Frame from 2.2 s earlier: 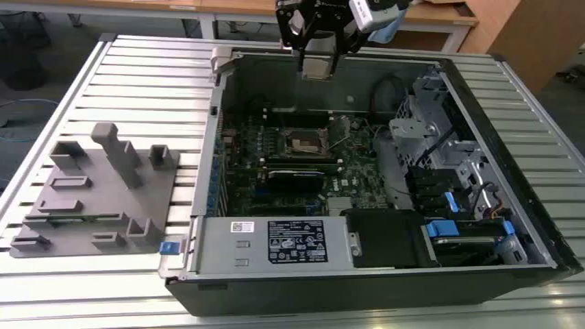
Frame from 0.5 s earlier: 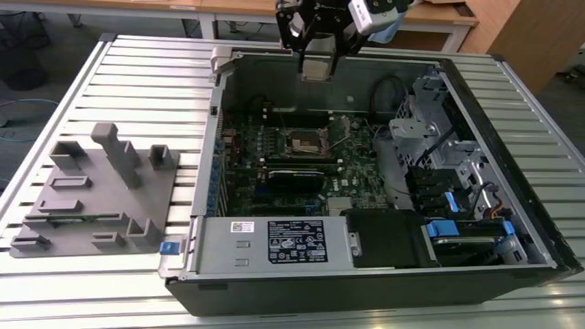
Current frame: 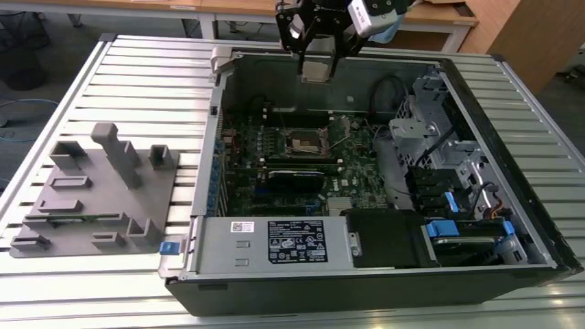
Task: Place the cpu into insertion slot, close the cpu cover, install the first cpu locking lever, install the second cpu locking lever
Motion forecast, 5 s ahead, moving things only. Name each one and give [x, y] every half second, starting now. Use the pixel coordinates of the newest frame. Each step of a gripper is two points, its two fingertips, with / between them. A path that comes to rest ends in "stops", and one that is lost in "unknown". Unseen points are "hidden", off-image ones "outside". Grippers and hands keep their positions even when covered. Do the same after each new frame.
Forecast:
square silver cpu: [315, 72] [315, 72] [315, 74] [315, 76] [315, 78] [314, 80] [314, 81] [314, 82] [314, 84] [314, 87] [314, 90]
gripper: [327, 85]/[301, 84] [327, 85]/[301, 84] [327, 85]/[301, 85] [326, 88]/[301, 87] [326, 91]/[300, 90] [326, 92]/[300, 91] [325, 93]/[300, 92] [325, 94]/[300, 93] [325, 96]/[300, 95] [324, 99]/[300, 98] [324, 102]/[299, 101]

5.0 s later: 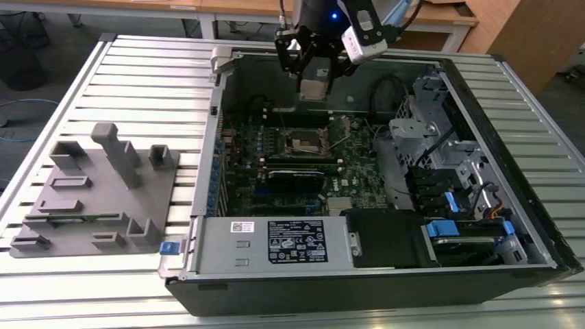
square silver cpu: [314, 90] [313, 94] [312, 98] [312, 101] [312, 103] [312, 106] [312, 109] [313, 111] [313, 114] stops
gripper: [324, 102]/[299, 101] [323, 105]/[299, 105] [323, 109]/[299, 108] [322, 112]/[298, 111] [322, 113]/[299, 112] [323, 115]/[299, 115] [323, 118]/[300, 117] [323, 120]/[300, 120] [323, 123]/[300, 123] stops

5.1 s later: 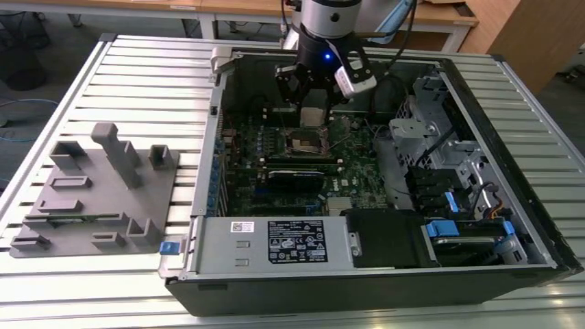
gripper: [323, 126]/[300, 126] [323, 127]/[300, 128] [322, 130]/[300, 130] [322, 131]/[300, 131] [323, 132]/[300, 130] [323, 134]/[301, 130] [323, 135]/[301, 130] stops

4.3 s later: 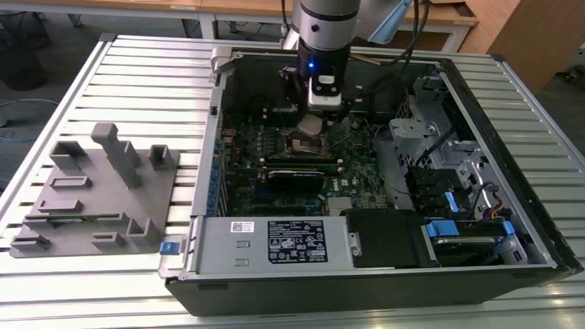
gripper: [323, 138]/[303, 129] [323, 139]/[304, 129] [322, 140]/[304, 129] [322, 141]/[305, 129] [321, 142]/[306, 129] [321, 143]/[307, 129] [320, 144]/[308, 129] [319, 145]/[309, 129] stops

